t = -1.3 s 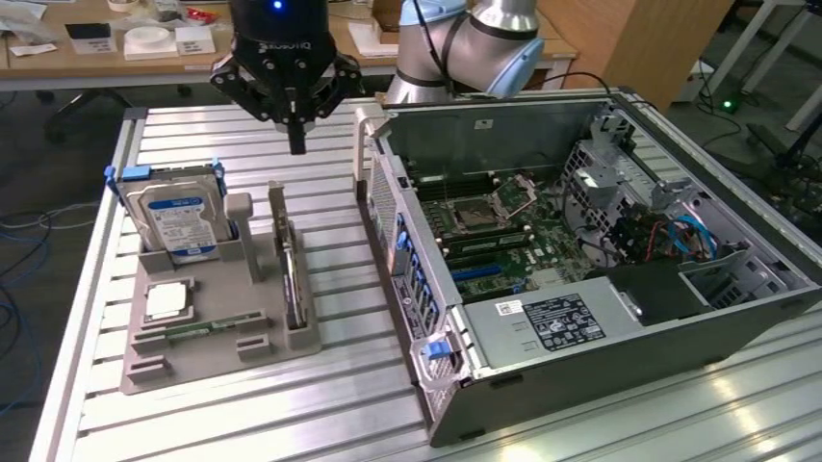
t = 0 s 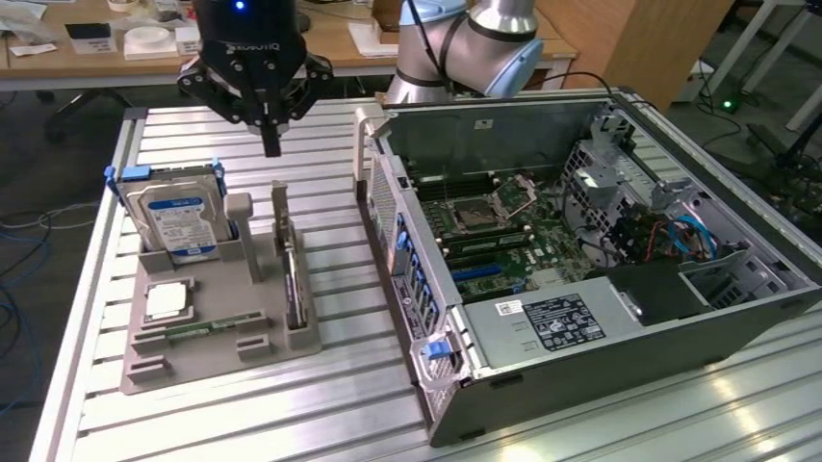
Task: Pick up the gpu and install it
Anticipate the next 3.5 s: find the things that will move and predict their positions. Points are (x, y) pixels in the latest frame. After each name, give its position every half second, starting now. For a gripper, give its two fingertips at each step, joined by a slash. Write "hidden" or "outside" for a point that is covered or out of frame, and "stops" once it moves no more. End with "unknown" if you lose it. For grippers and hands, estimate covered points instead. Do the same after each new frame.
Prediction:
gripper: (272, 151)/(272, 151) (270, 151)/(269, 151) (270, 151)/(269, 151) (270, 151)/(269, 151) (273, 151)/(266, 152) (284, 150)/(255, 152) (294, 148)/(244, 151) (296, 148)/(239, 153)

